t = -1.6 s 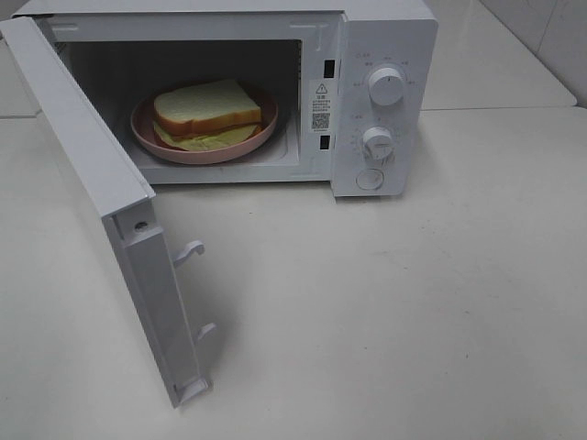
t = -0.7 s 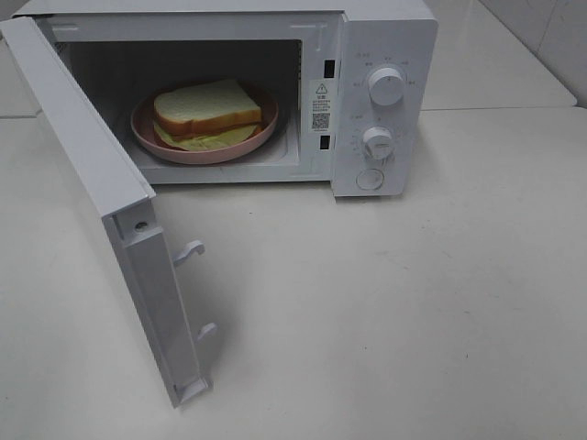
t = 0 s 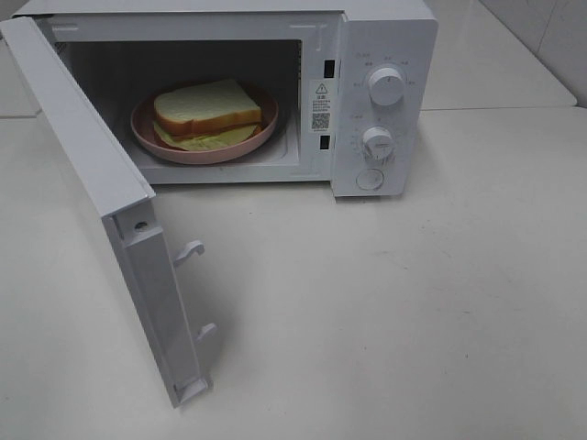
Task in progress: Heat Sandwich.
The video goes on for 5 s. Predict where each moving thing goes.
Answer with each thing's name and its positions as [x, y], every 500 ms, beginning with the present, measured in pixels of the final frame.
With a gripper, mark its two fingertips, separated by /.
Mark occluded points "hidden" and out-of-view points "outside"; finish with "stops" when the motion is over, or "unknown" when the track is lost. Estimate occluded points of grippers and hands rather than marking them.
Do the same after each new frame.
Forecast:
white microwave door: [110, 202] [110, 202] [110, 202] [110, 202] [110, 202] [110, 202] [110, 202] [110, 202] [130, 184] [175, 125] [184, 117]
left gripper: outside outside outside outside outside outside outside [6, 154]/[10, 159] [66, 145]/[71, 150] [140, 128]/[145, 133] [195, 112]/[199, 116]

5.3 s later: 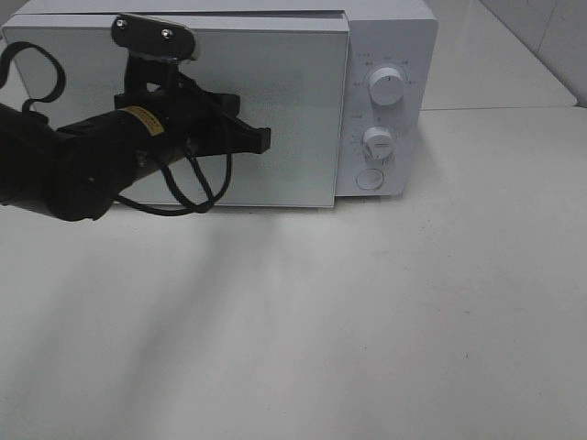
left gripper: [234, 101]/[238, 104] [274, 103]/[279, 106] [271, 107]/[277, 110] [266, 185]/[271, 191] [263, 233]/[268, 240] outside outside outside outside outside outside

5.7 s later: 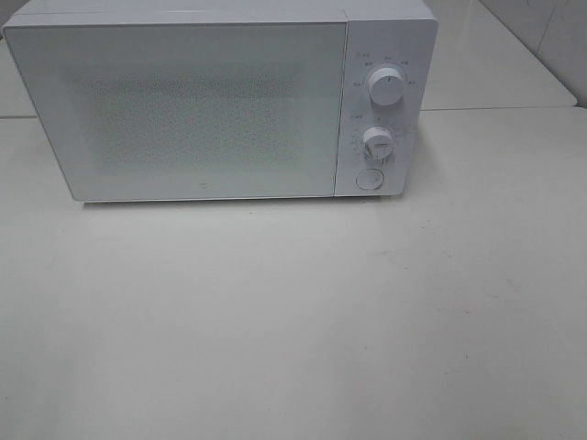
right gripper: outside outside outside outside outside outside [508, 124]/[513, 116] [465, 122]/[470, 117] [409, 134]/[419, 130] [368, 151]/[390, 150] [359, 149]/[406, 149]

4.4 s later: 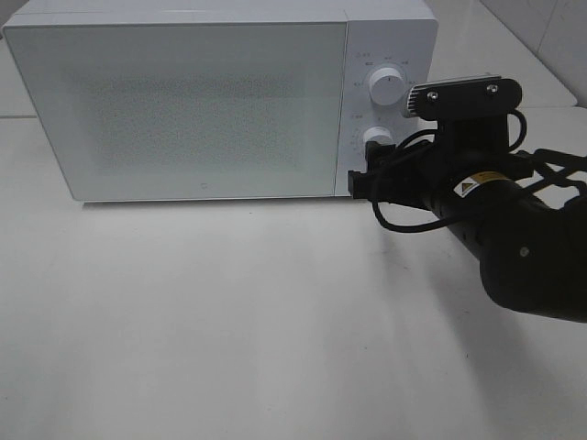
right gripper: [369, 151]/[386, 149] [363, 151]/[407, 150] [342, 141]/[404, 141] [344, 142]/[399, 142] [361, 141]/[393, 142] [361, 141]/[393, 142] [363, 137]/[392, 147] [370, 131]/[387, 153] [376, 128]/[380, 157] [382, 127]/[373, 158] [382, 127]/[372, 162]

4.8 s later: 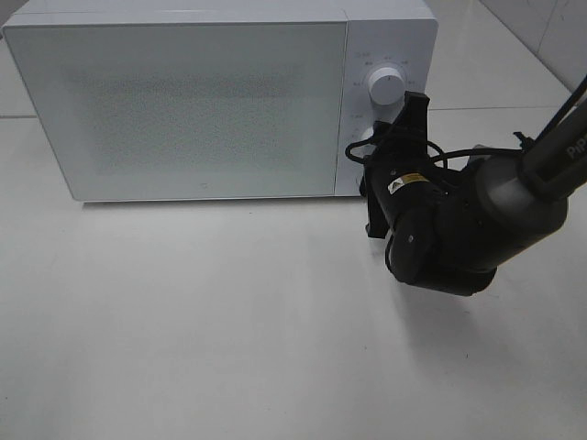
right gripper: [382, 127]/[373, 158] [382, 126]/[370, 170] [382, 126]/[372, 176] [382, 125]/[375, 183] [366, 143]/[381, 176] [378, 180]/[387, 192] [404, 256]/[406, 249] [484, 273]/[481, 256] outside outside outside

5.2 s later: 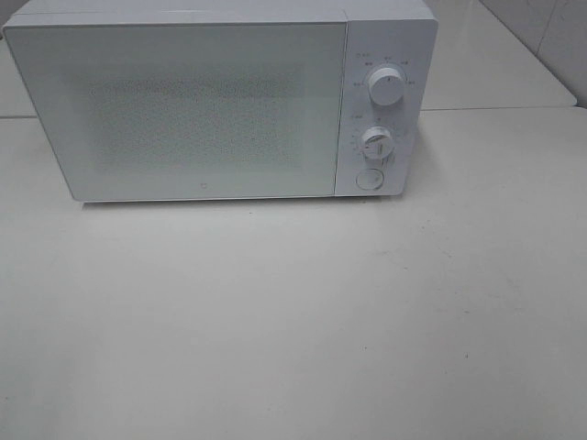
right gripper: outside outside outside outside outside outside outside [473, 135]/[478, 127] [411, 165]/[417, 161] [378, 201]/[384, 198] [365, 212]/[372, 209]

